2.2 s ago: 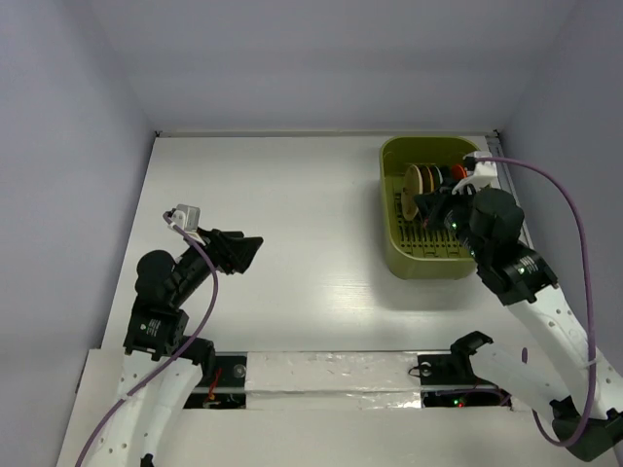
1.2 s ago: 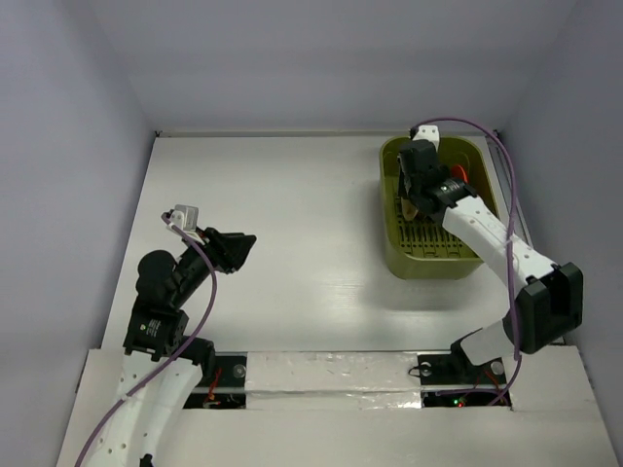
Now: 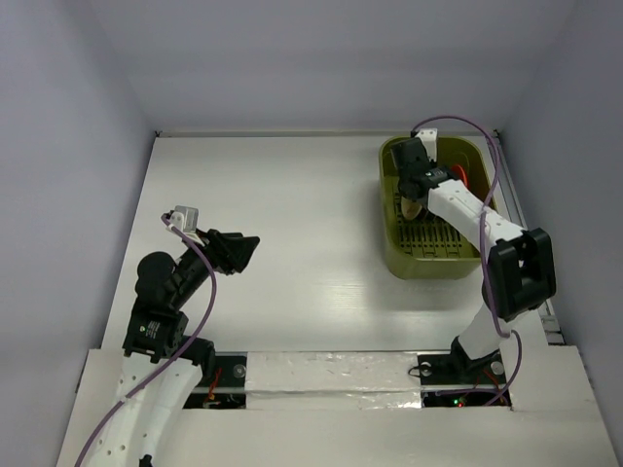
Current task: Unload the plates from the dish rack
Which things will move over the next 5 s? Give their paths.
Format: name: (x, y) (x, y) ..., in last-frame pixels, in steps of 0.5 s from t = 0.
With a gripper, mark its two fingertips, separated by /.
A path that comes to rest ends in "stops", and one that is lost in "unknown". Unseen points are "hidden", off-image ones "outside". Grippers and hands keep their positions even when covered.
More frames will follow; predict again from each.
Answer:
cream plate: (412, 192) (408, 172) (361, 169) (269, 231) (267, 240) (268, 243) stops
right gripper: (406, 181)/(412, 182) (408, 165)/(414, 166) (379, 170)/(384, 174) (287, 218)/(291, 224) (284, 229)/(289, 235) (352, 201)/(364, 207) (409, 183)/(425, 186) (414, 182)/(426, 184) (417, 179)/(423, 180) (417, 177)/(423, 178) (420, 173)/(425, 174)

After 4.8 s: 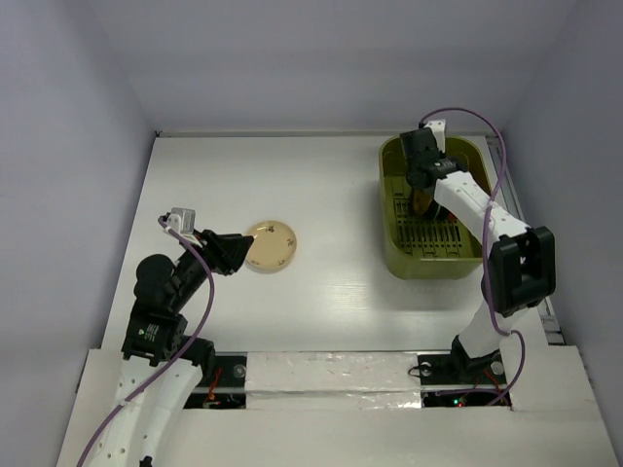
yellow patterned plate: (422, 189) (420, 179) (388, 156) (268, 214) (260, 237) (268, 241) stops
right gripper: (418, 176)/(423, 177) (422, 169)/(427, 170) (404, 158)/(409, 161) (289, 203)/(293, 208) (280, 227)/(284, 231) (283, 230)/(289, 238) (319, 213)/(326, 222) (410, 192)/(423, 194) (420, 184)/(433, 186) (426, 180)/(433, 181) (427, 179)/(433, 180)

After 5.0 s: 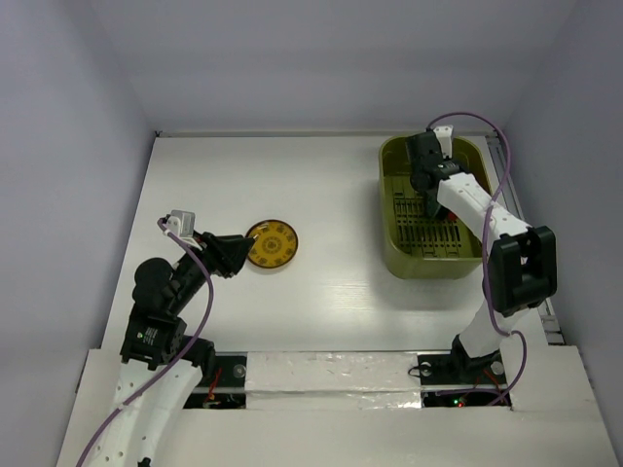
blue patterned plate: (433, 193) (431, 180) (415, 156) (295, 191) (262, 239) (273, 241) stops
black plate: (443, 192) (443, 192) (443, 192) (443, 192) (443, 192) (443, 192) (443, 192) hidden (443, 192) (442, 189) (439, 175)
right gripper: (427, 179)/(433, 180) (428, 170)/(434, 171) (427, 157)/(432, 160) (319, 186)/(324, 191) (283, 232)/(288, 234) (284, 233)/(295, 239) (342, 187)/(343, 205) (427, 192)/(440, 195) (434, 182)/(446, 183) (438, 178)/(444, 179) (441, 166)/(447, 167)

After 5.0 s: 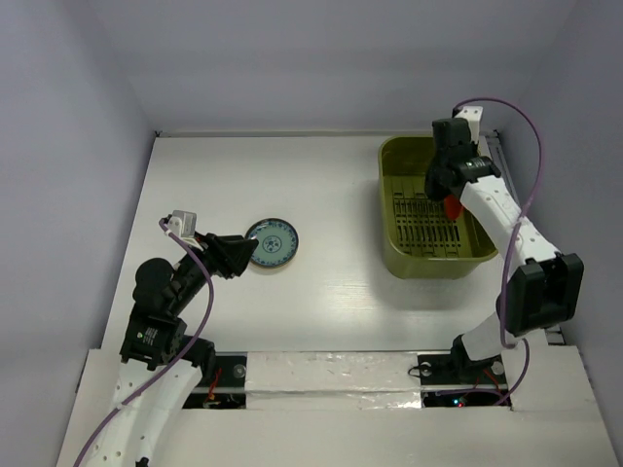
black plate: (439, 175) (379, 164) (281, 213) (266, 219) (270, 234) (271, 242) stops
orange plate: (456, 192) (456, 192) (456, 192) (456, 192) (456, 192) (456, 192) hidden (456, 192) (455, 188) (456, 157) (296, 197)
right gripper: (441, 166)/(447, 167) (401, 164)/(406, 168) (306, 204)/(310, 209) (291, 211)/(296, 215) (299, 218)/(304, 226) (317, 205)/(325, 220) (414, 192)/(431, 200) (446, 190)/(458, 192) (450, 185)/(457, 186) (455, 162)/(461, 164) (311, 204)/(317, 209)

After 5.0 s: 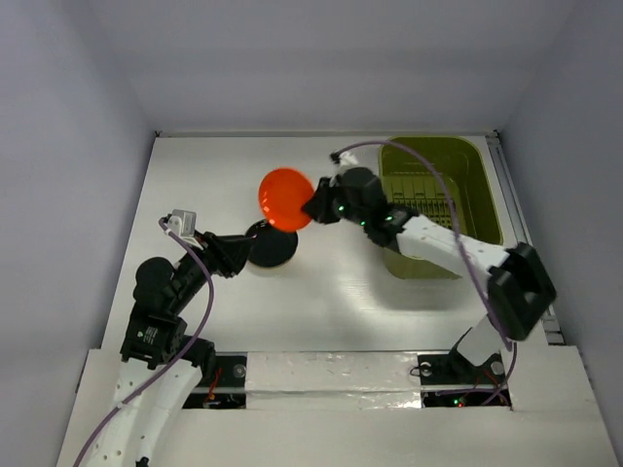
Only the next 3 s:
orange plate: (286, 199) (261, 237) (265, 234) (272, 239) stops
left gripper: (255, 239)/(243, 235) (254, 237)/(241, 234) (254, 237)/(241, 234) (255, 238)/(241, 234) (257, 238)/(239, 234) (260, 238)/(234, 233) (258, 233)/(231, 227)
right gripper: (302, 207)/(308, 212) (274, 244)/(280, 247) (273, 240)/(281, 245) (273, 238)/(287, 246) (292, 230)/(302, 244) (366, 207)/(379, 238) (466, 203)/(468, 246)

